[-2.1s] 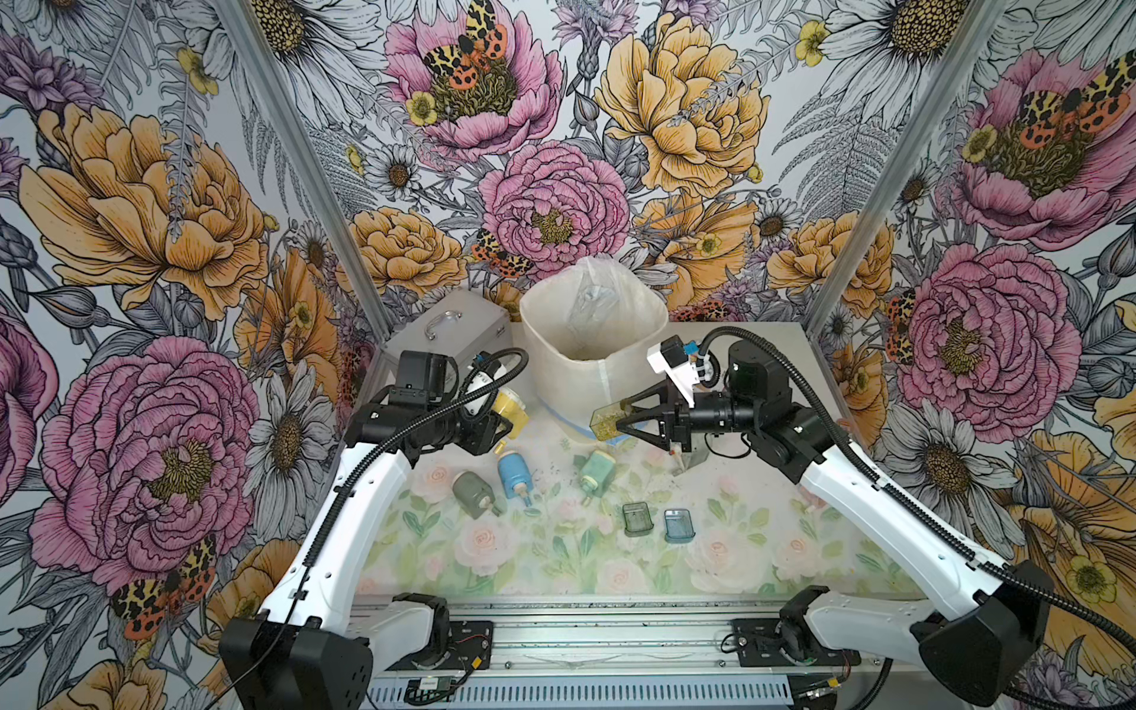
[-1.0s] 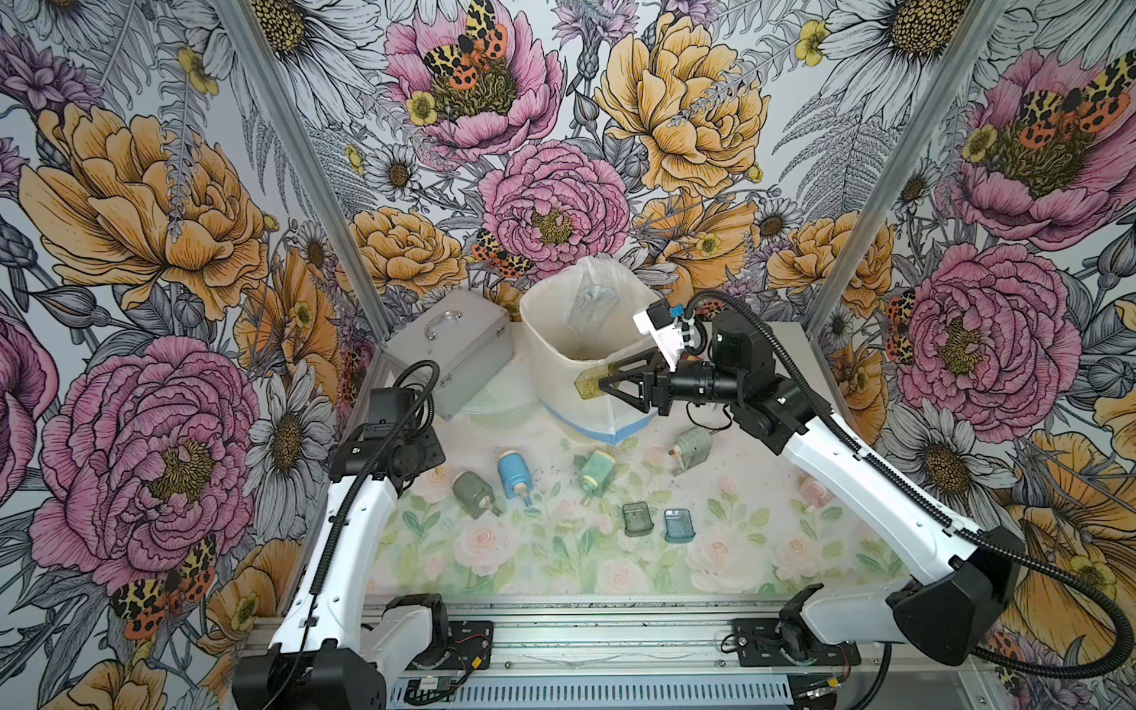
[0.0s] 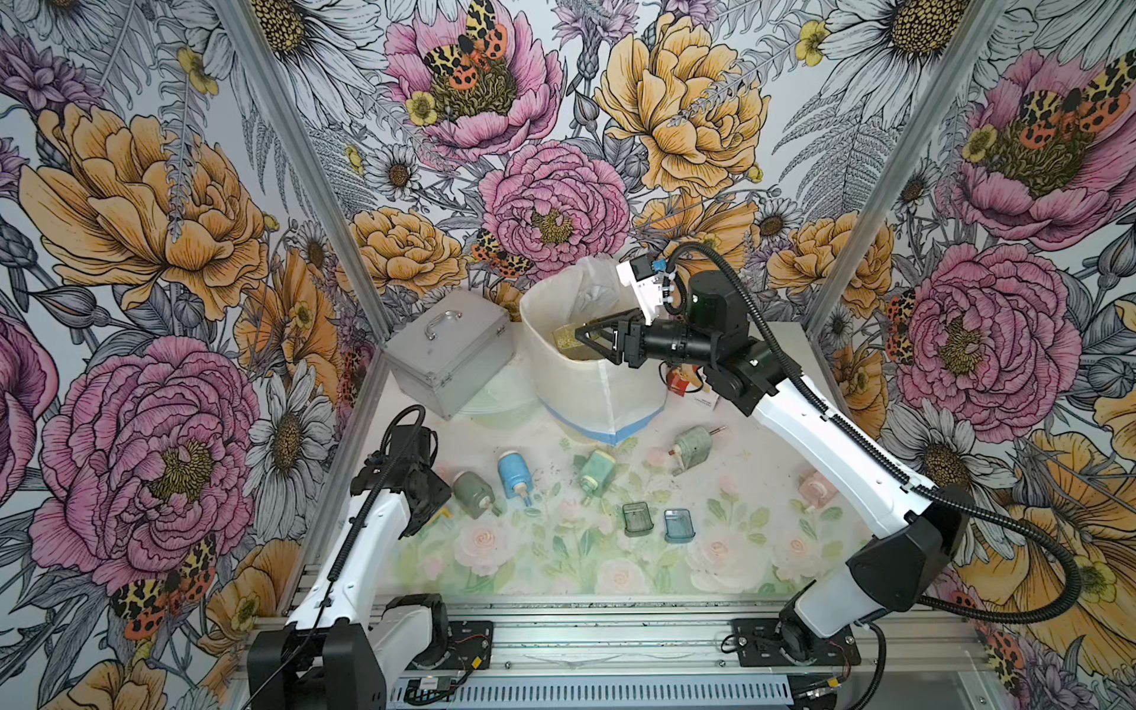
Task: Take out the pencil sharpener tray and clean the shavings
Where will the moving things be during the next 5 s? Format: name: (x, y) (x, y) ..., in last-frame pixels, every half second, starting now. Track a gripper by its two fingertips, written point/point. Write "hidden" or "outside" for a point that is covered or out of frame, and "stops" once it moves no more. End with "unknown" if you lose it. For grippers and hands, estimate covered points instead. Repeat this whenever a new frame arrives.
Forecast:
translucent yellow shavings tray: (572, 335) (573, 322) (575, 311) (574, 314) (575, 314) (575, 322) (594, 320) (602, 327) (603, 333) (609, 328) (616, 327)
robot's left gripper: (415, 517)/(433, 499) (424, 531)/(442, 513) (424, 531)/(442, 512) (420, 541)/(447, 511) (414, 545)/(450, 504) (398, 526)/(438, 484) (381, 468)/(430, 439) (397, 443)/(446, 421) (404, 439)/(452, 419) stops
robot's right gripper: (577, 333)/(588, 326) (579, 311)/(591, 310) (580, 304)/(592, 310) (579, 304)/(590, 313) (580, 302)/(591, 315) (581, 306)/(589, 324) (597, 300)/(605, 321) (605, 318)/(613, 341) (607, 311)/(615, 335) (613, 312)/(622, 335) (623, 307)/(636, 323)

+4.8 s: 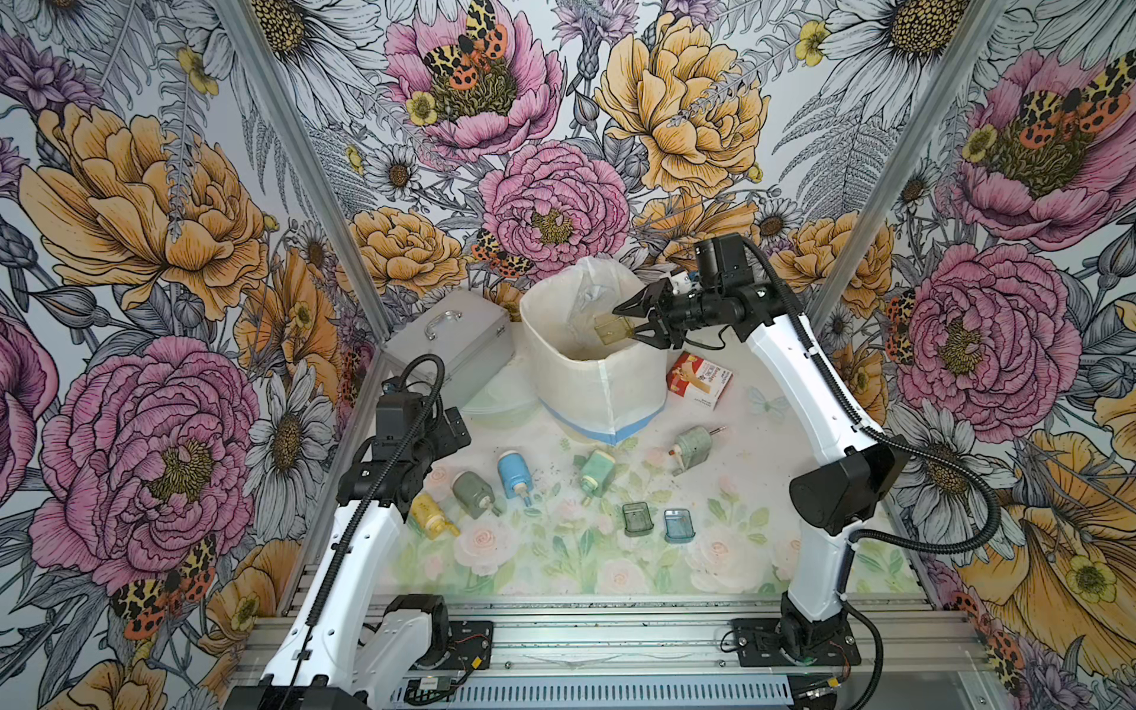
translucent yellow shavings tray: (612, 328) (621, 325) (635, 351) (651, 382) (676, 422) (690, 455) (698, 476) (697, 485) (697, 492) (700, 499) (707, 508)
robot's left gripper: (411, 438)/(458, 419) (410, 436)/(456, 415) (417, 432)/(461, 410) (428, 426)/(473, 409) (441, 424)/(484, 410) (444, 423)/(488, 412) (445, 420)/(489, 410) (495, 428)/(544, 434) (532, 439)/(580, 453) (559, 451)/(605, 470) (577, 463)/(623, 487)
robot's right gripper: (617, 311)/(628, 331) (623, 313)/(640, 322) (635, 345)/(654, 346) (651, 379)/(671, 374) (671, 424)/(693, 419) (688, 461)/(710, 458) (691, 480)/(713, 479) (687, 487)/(709, 485) (688, 496)/(711, 494) (689, 499)/(711, 498) (694, 507)/(717, 506)

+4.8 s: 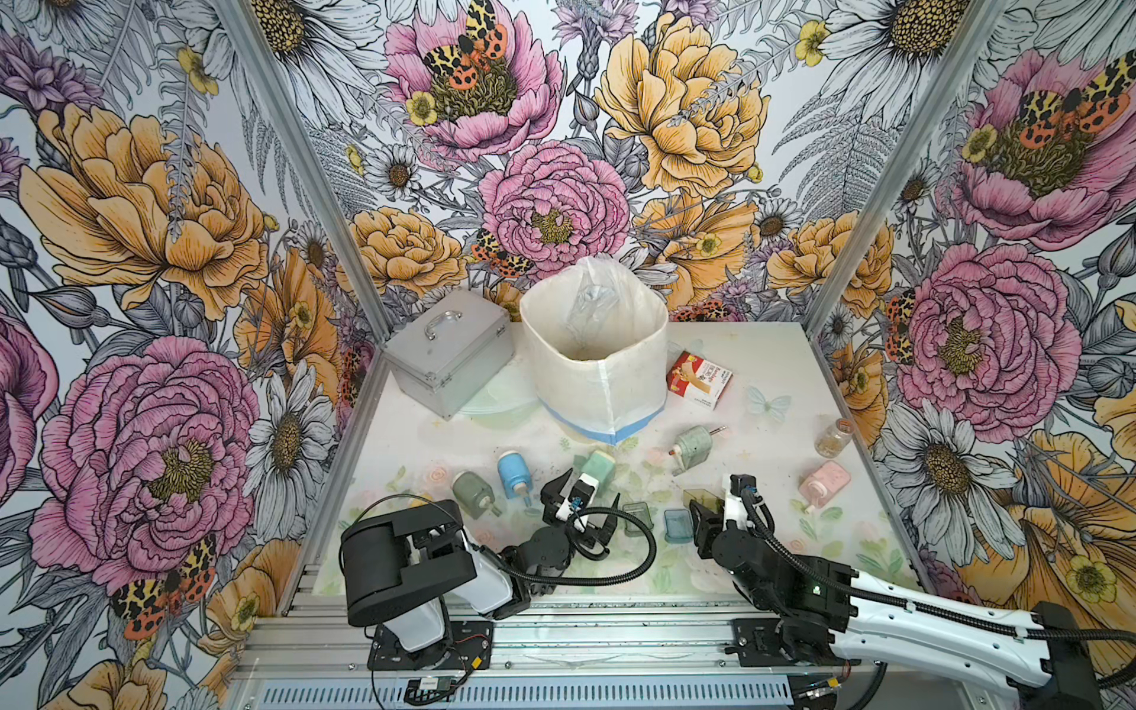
translucent yellow shavings tray: (703, 504) (714, 515) (715, 522) (715, 522) (717, 522) (715, 525) (714, 527) hidden hidden hidden hidden
robot's left gripper: (574, 471)/(618, 496) (562, 457)/(608, 476) (555, 455)/(602, 471) (554, 454)/(600, 469) (550, 453)/(596, 467) (550, 454)/(594, 468) (565, 466)/(603, 484) (580, 461)/(619, 481) (573, 464)/(612, 481) (578, 464)/(613, 479) (586, 470)/(609, 482)
robot's right gripper: (692, 504)/(714, 503) (702, 515)/(725, 516) (707, 518)/(730, 520) (707, 518)/(729, 522) (703, 521)/(730, 527) (700, 518)/(726, 525) (696, 509)/(726, 514) (693, 506)/(724, 509) stops

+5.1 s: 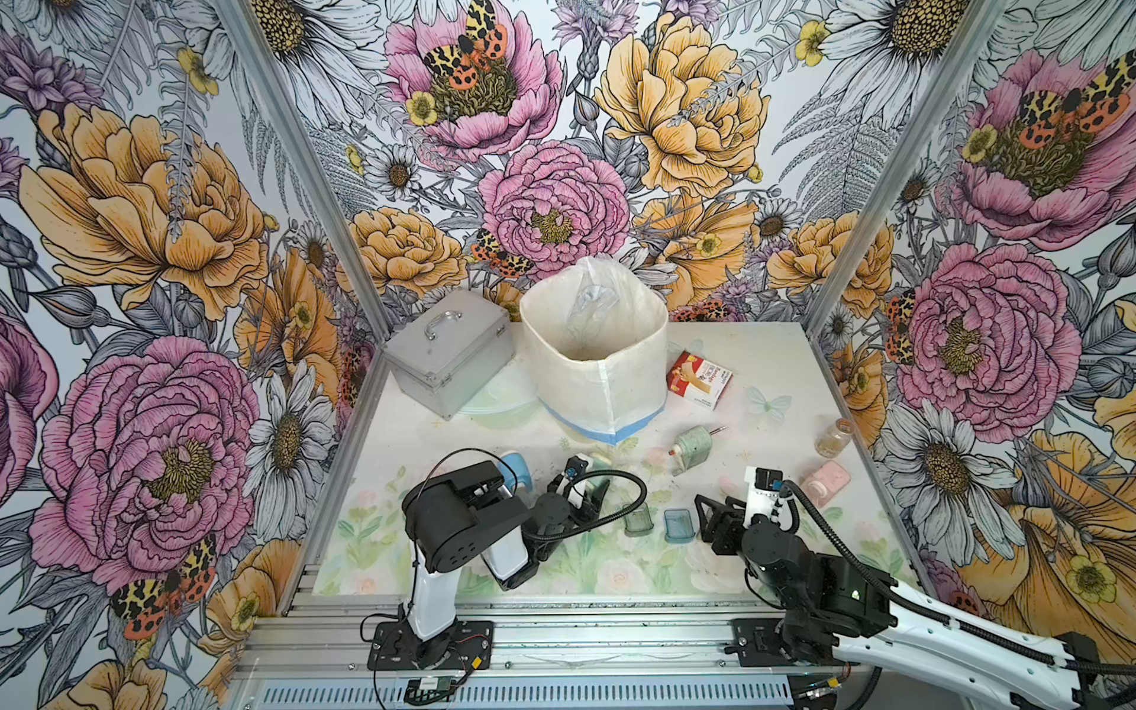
mint green pencil sharpener: (595, 476) (597, 466) (591, 463) (584, 462) (594, 454) (587, 451) (581, 448) (575, 446) stops
robot's left gripper: (586, 471)/(608, 483) (598, 460)/(621, 475) (579, 458)/(603, 475) (573, 463)/(595, 480) (589, 456)/(606, 475) (589, 451)/(600, 471) (580, 438)/(587, 457) (583, 441)/(583, 462) stops
robot's right gripper: (696, 499)/(724, 501) (696, 502)/(724, 502) (692, 501)/(721, 498) (691, 499)/(721, 493) (665, 495)/(696, 482) (642, 485)/(665, 470) (623, 481)/(640, 457) (611, 466)/(622, 439) (604, 469)/(613, 441) (593, 473)/(600, 444) (584, 474)/(590, 449)

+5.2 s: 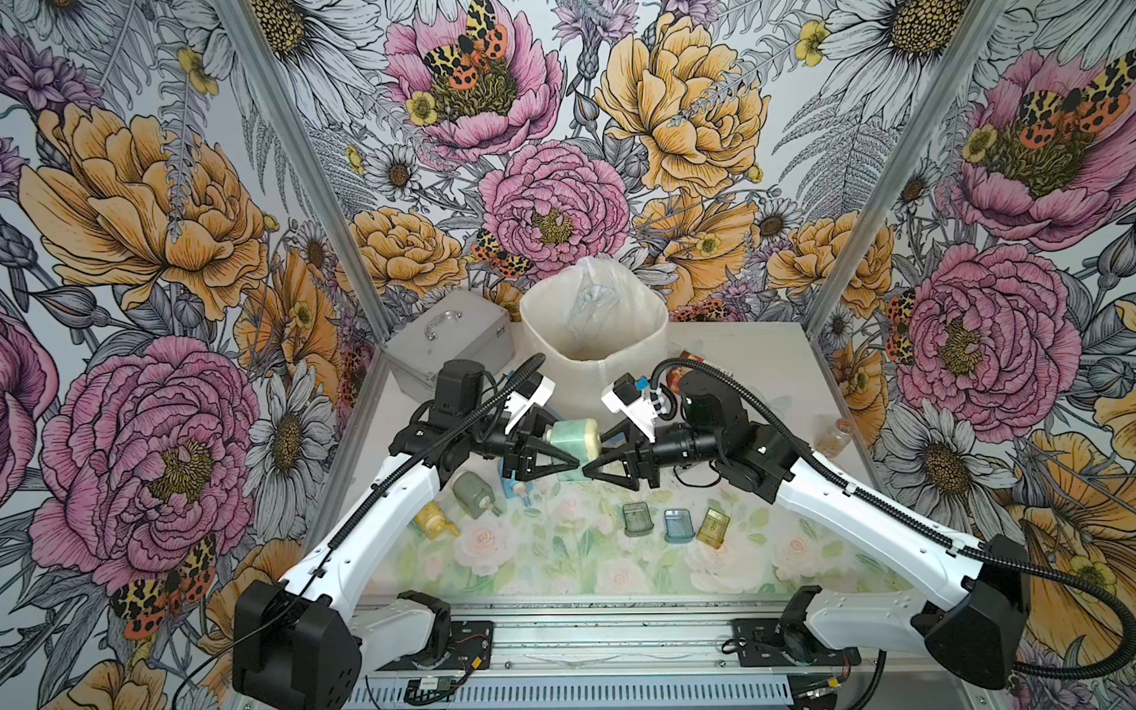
mint green pencil sharpener: (570, 444) (568, 441) (563, 433) (549, 421) (530, 407) (505, 393) (475, 387) (469, 392) (469, 414) (466, 428) (460, 435)
clear shavings tray: (582, 467) (586, 462) (598, 449) (603, 429) (592, 401) (562, 367) (537, 338) (534, 319) (544, 306) (555, 296) (566, 288)
robot's left gripper: (581, 442)/(577, 463) (581, 441)/(577, 461) (571, 432)/(569, 452) (556, 418)/(559, 438) (534, 403)/(546, 423) (499, 393)/(520, 406) (468, 390)/(493, 396) (461, 394)/(486, 397) (465, 410)/(491, 416) (452, 437)/(480, 445) (452, 435)/(481, 442)
robot's right gripper: (584, 471)/(588, 451) (589, 465)/(593, 446) (610, 451)/(615, 435) (615, 442)/(621, 427) (611, 404)/(617, 389) (570, 367)/(580, 356) (544, 338)/(557, 335) (539, 319)/(554, 323) (545, 309)/(558, 319) (571, 283)/(575, 302) (573, 276)/(573, 300)

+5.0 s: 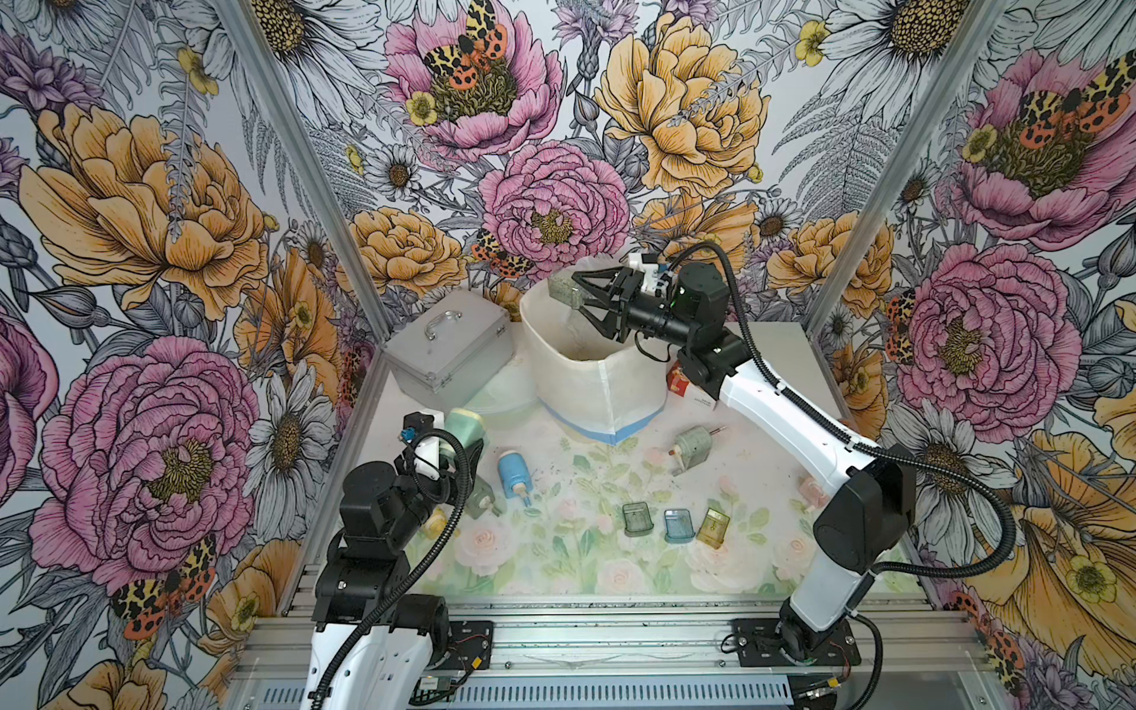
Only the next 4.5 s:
mint green pencil sharpener: (460, 435) (461, 435) (465, 436) (468, 437) (477, 438) (487, 440) (524, 445) (542, 442) (549, 440) (554, 443)
clear shavings tray: (566, 288) (551, 298) (553, 300) (555, 302) (567, 308) (578, 322) (581, 317) (591, 308) (602, 312) (614, 314)
robot's left gripper: (452, 435)/(481, 442) (454, 435)/(482, 442) (456, 435)/(484, 442) (462, 436)/(489, 444) (471, 438)/(497, 448) (479, 441)/(505, 450) (521, 442)/(547, 454) (531, 437)/(557, 446) stops
robot's right gripper: (573, 276)/(573, 300) (557, 281)/(556, 308) (563, 279)/(555, 306) (566, 286)/(556, 313) (573, 292)/(570, 321) (584, 311)/(587, 339) (585, 302)/(588, 330) (596, 292)/(601, 319) (602, 309)/(614, 327) (617, 312)/(635, 320)

